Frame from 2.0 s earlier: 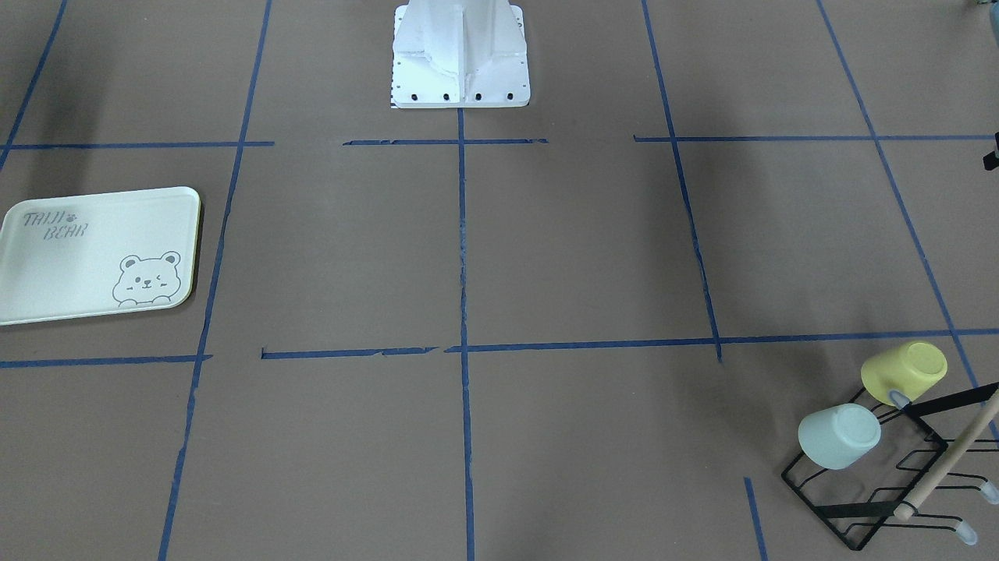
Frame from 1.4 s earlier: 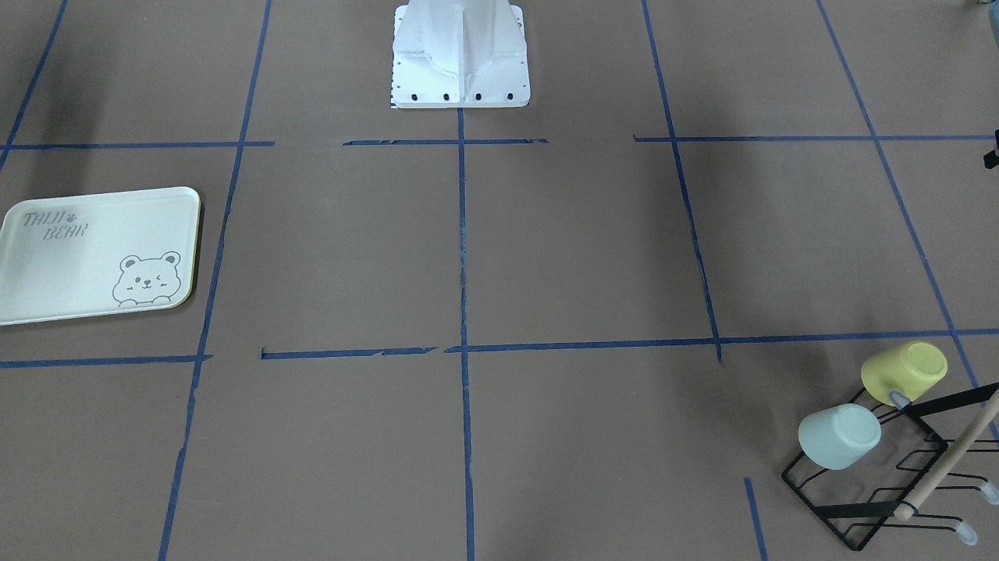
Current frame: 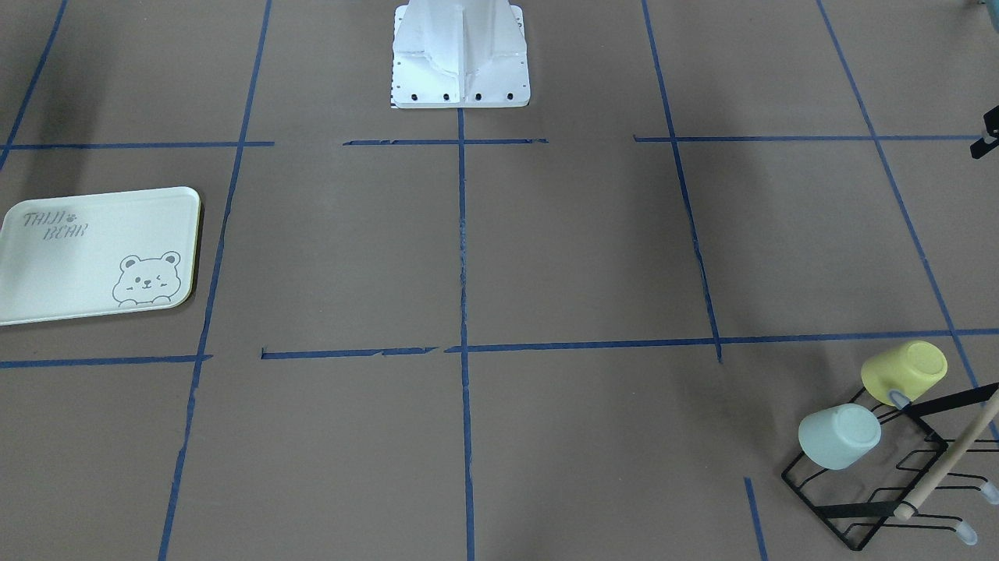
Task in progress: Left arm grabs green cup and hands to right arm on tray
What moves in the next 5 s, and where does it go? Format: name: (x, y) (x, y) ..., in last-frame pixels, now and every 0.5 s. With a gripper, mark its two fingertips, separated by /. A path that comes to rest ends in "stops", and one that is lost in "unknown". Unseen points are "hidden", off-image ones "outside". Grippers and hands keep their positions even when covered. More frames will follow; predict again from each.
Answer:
pale green cup: (840, 436) (840, 436) (840, 436) (840, 436) (840, 436) (840, 436) (840, 436) (840, 436) (849, 428) (863, 415) (876, 403)
robot's left gripper: outside/(971, 155) (945, 212)/(882, 188) (894, 282)/(829, 255) (893, 340)/(824, 311) (904, 394)/(829, 364) (897, 420)/(821, 395) (892, 435)/(818, 411) (879, 438)/(807, 413) (873, 445)/(805, 421) (874, 445)/(821, 426) (912, 409)/(853, 392)

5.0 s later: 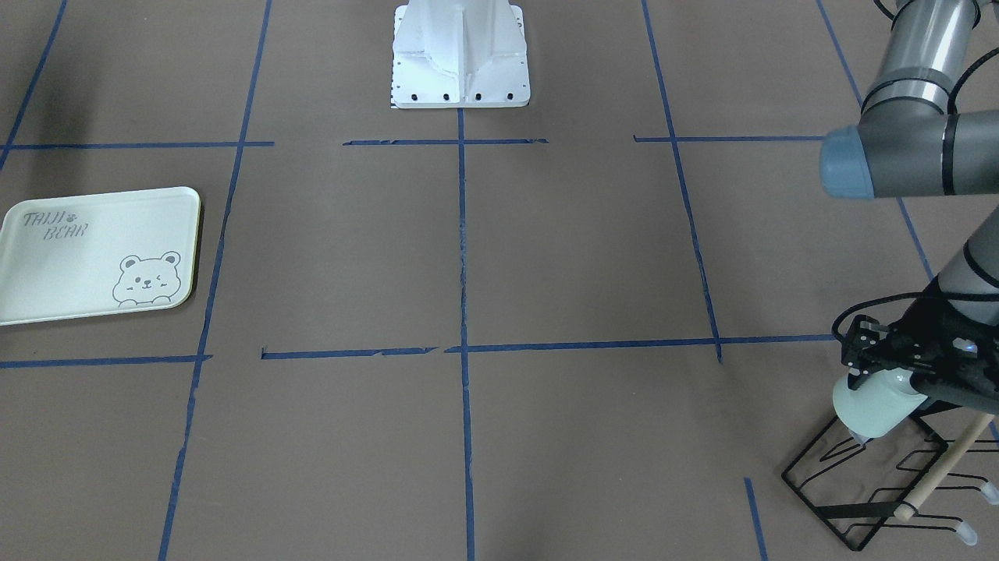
pale green cup: (877, 402) (835, 344) (771, 290) (662, 246) (553, 202) (518, 182) (503, 169) (491, 150) (488, 120) (483, 98) (478, 75)
robot's left gripper: (914, 403)/(854, 386) (916, 344)/(853, 330) (788, 280)/(737, 274) (649, 232)/(607, 230) (561, 192)/(530, 192) (525, 184)/(504, 185) (521, 182)/(514, 193) (495, 140)/(490, 158) (491, 106)/(497, 136) (496, 80)/(505, 115) (481, 54)/(487, 89)
robot's right gripper: outside outside (10, 166)/outside (111, 186)/(60, 211) (202, 177)/(156, 203) (277, 163)/(238, 189) (316, 122)/(294, 154) (369, 66)/(364, 113) (403, 53)/(401, 107) (417, 41)/(416, 98) (425, 29)/(425, 88)

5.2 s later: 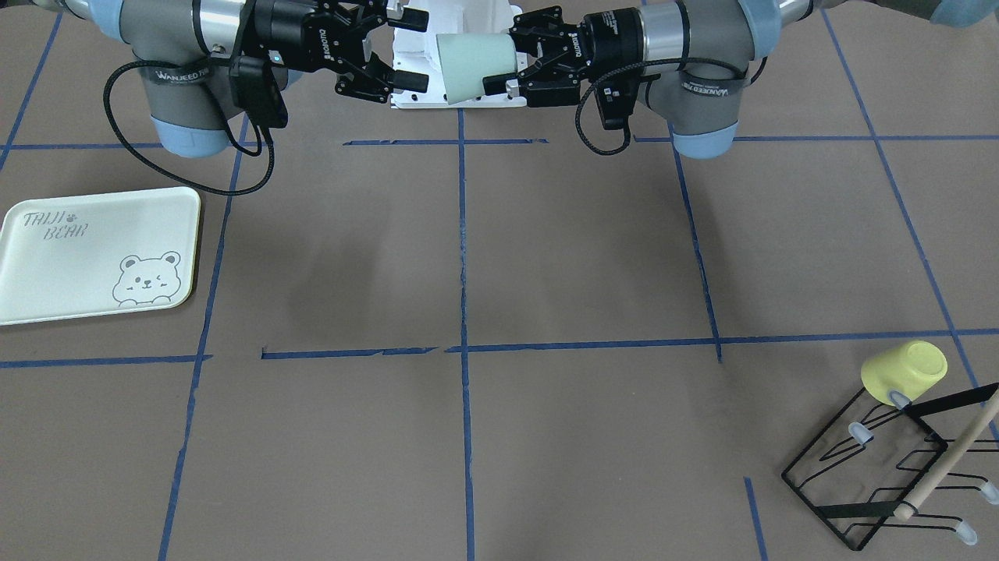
pale green cup: (476, 67) (469, 61) (466, 59) (465, 58) (465, 59) (434, 80) (395, 106) (261, 181) (164, 217) (68, 253) (49, 259)
robot's left gripper: (477, 50)/(482, 85) (471, 46)/(474, 81) (465, 41)/(468, 76) (464, 41)/(467, 76) (470, 36)/(474, 80) (476, 34)/(480, 81) (487, 44)/(493, 90) (495, 57)/(501, 95) (532, 112)/(536, 134) (574, 173)/(561, 179) (605, 210)/(582, 216)
robot's right gripper: (428, 24)/(428, 82) (436, 16)/(434, 72) (444, 14)/(442, 65) (453, 29)/(452, 49) (454, 38)/(454, 41) (452, 38)/(452, 40) (395, 81)/(395, 83) (253, 166)/(254, 167) (110, 231)/(109, 233) (54, 254)/(52, 254) (67, 219)/(65, 219)

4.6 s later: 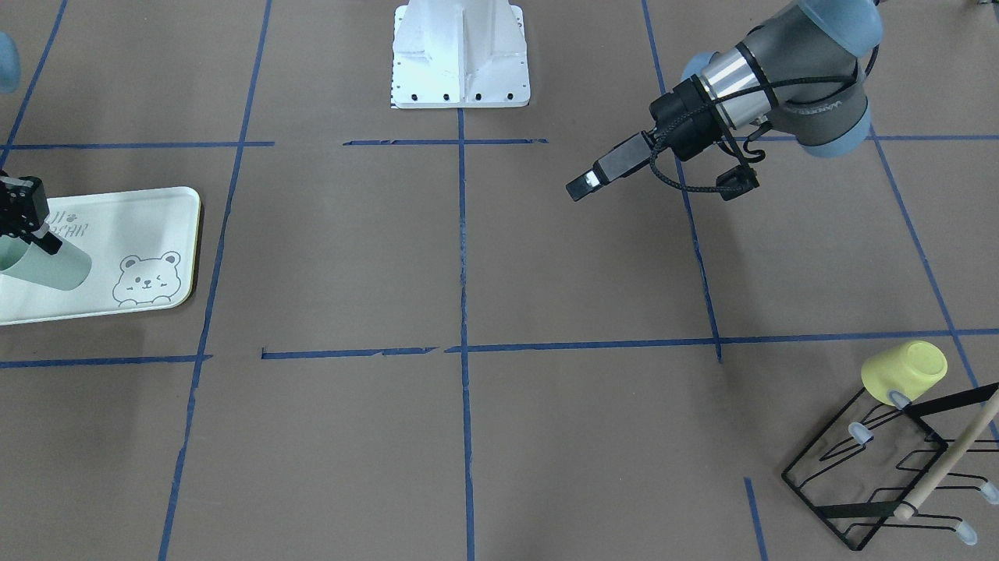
pale green cup: (44, 262) (51, 258) (58, 255) (65, 251) (72, 247) stops
robot's left gripper: (585, 187)/(570, 194) (613, 217)/(587, 222) (636, 231)/(605, 236) (637, 230)/(606, 235) (638, 228)/(607, 232) (675, 225)/(642, 231) (820, 223)/(773, 219) (985, 195)/(921, 188) outside outside/(997, 127) outside/(994, 123)
robot's right gripper: (56, 250)/(54, 251) (63, 214)/(61, 214) (73, 225)/(71, 226) (93, 241)/(91, 242) (106, 238)/(81, 244) (91, 193)/(25, 211) (7, 181)/outside outside outside outside outside

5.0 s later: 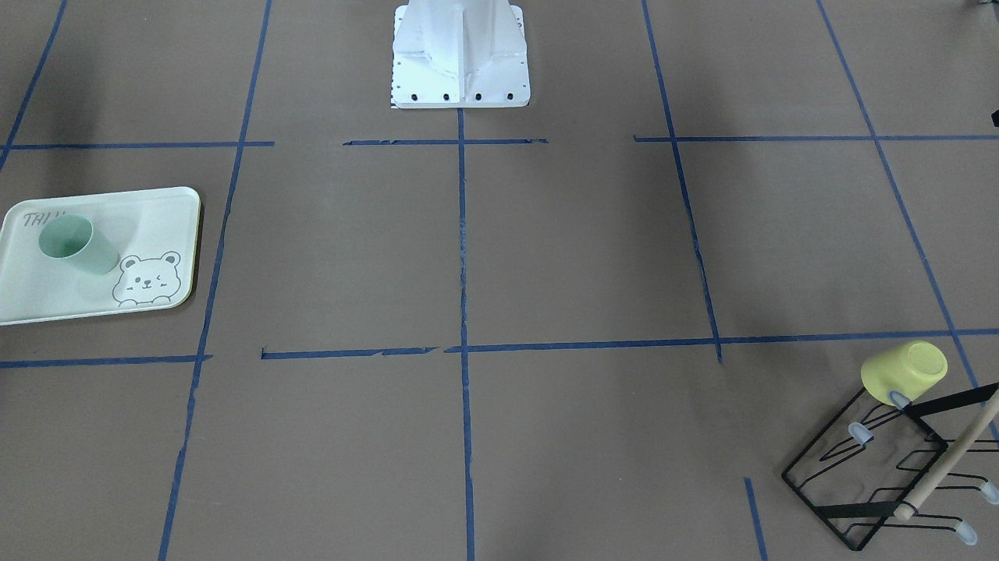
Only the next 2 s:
robot's left gripper: outside/(994, 123) outside/(994, 123) outside/(994, 139) stops

